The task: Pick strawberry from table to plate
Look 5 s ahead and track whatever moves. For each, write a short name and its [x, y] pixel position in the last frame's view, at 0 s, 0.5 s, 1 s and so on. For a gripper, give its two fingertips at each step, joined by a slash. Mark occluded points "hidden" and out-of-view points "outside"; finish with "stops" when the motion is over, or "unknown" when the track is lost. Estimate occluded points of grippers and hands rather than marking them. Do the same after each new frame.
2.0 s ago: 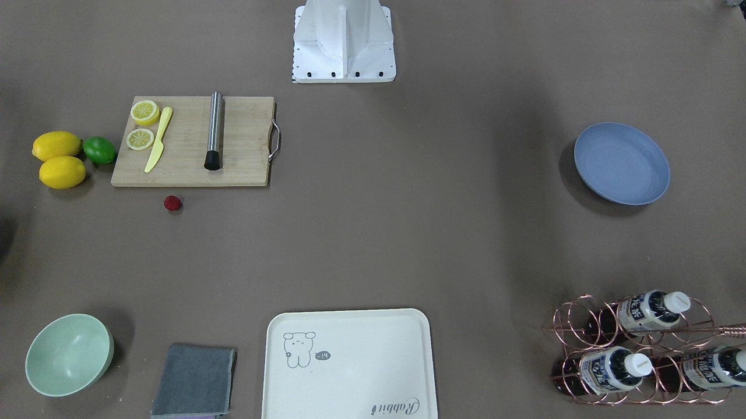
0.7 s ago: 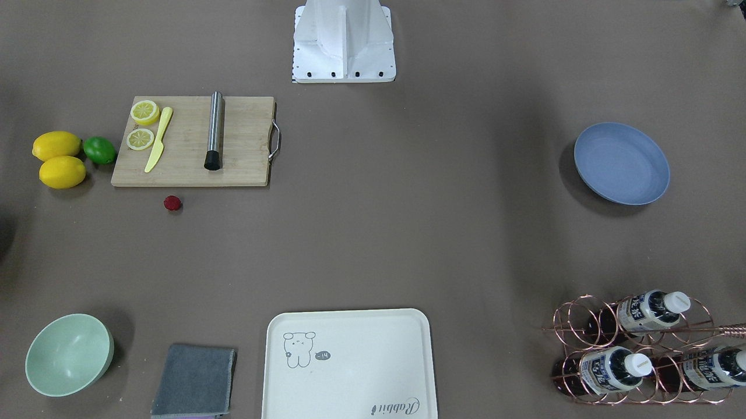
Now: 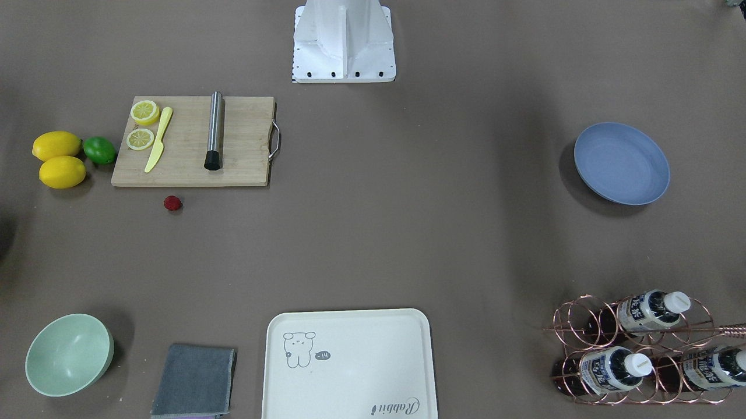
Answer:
blue plate: [621, 164] [621, 164] [621, 164] [621, 164] [621, 164] [621, 164] [621, 164] [618, 165] [601, 171] [568, 178] [515, 187]
robot's left gripper: outside outside outside outside outside [728, 196]/[691, 190] [689, 192]/[656, 185] [675, 193]/[647, 185] [647, 186]/[643, 185] [621, 179]/[619, 178] [558, 188]/[557, 188]
robot's right gripper: outside outside outside outside outside outside [4, 208]/outside [21, 211]/outside [31, 214]/outside [45, 214]/outside [92, 220]/[46, 216]

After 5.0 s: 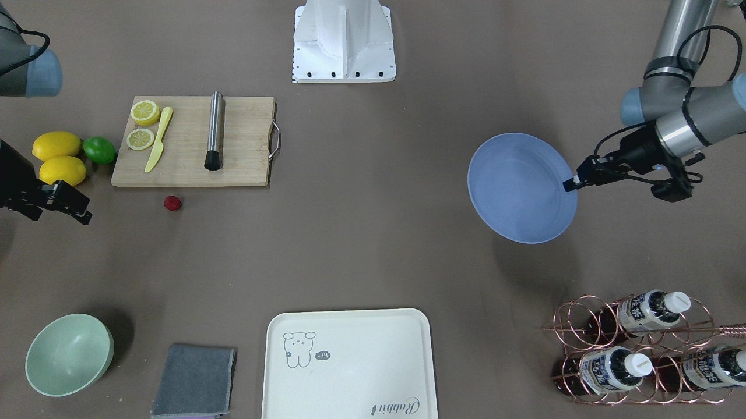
blue plate: [522, 187] [444, 179] [393, 173] [363, 167] [356, 170] [352, 173] stops
red strawberry: [173, 204] [173, 204] [173, 204] [173, 204] [174, 204] [175, 205] [199, 197] [237, 186] [275, 174] [305, 169] [331, 167]
robot's left gripper: [566, 189]/[564, 188] [489, 181]/[487, 180] [430, 163]/[428, 163] [410, 157]/[408, 157] [396, 149]/[394, 149] [403, 147]/[388, 147] [415, 144]/[383, 143] [453, 165]/[418, 160] [554, 196]/[511, 183] [629, 211]/[583, 201] [683, 207]/[637, 196]
robot's right gripper: [86, 219]/[40, 215] [151, 216]/[107, 212] [188, 206]/[145, 204] [201, 200]/[159, 198] [197, 203]/[156, 201] [189, 204]/[168, 203] [177, 206]/[162, 205] [207, 200]/[191, 200] [279, 178]/[263, 178] [321, 163]/[306, 163] [338, 170]/[324, 169]

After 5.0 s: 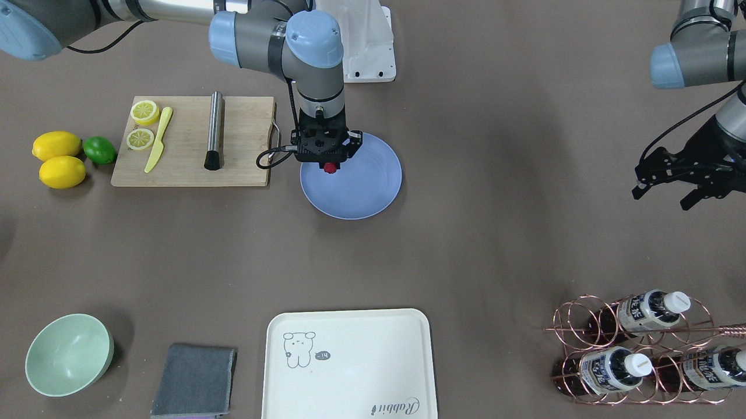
red strawberry: [330, 166] [338, 170] [346, 174] [353, 177] stops
robot's left gripper: [677, 207]/[633, 197] [721, 197]/[675, 186] [730, 192]/[684, 181] [740, 185]/[696, 175] outside/[733, 163] outside outside stops
robot's right gripper: [337, 169]/[323, 169] [352, 179]/[339, 179] [360, 177]/[338, 177] [347, 166]/[305, 165] [173, 183]/[120, 186] outside outside outside stops

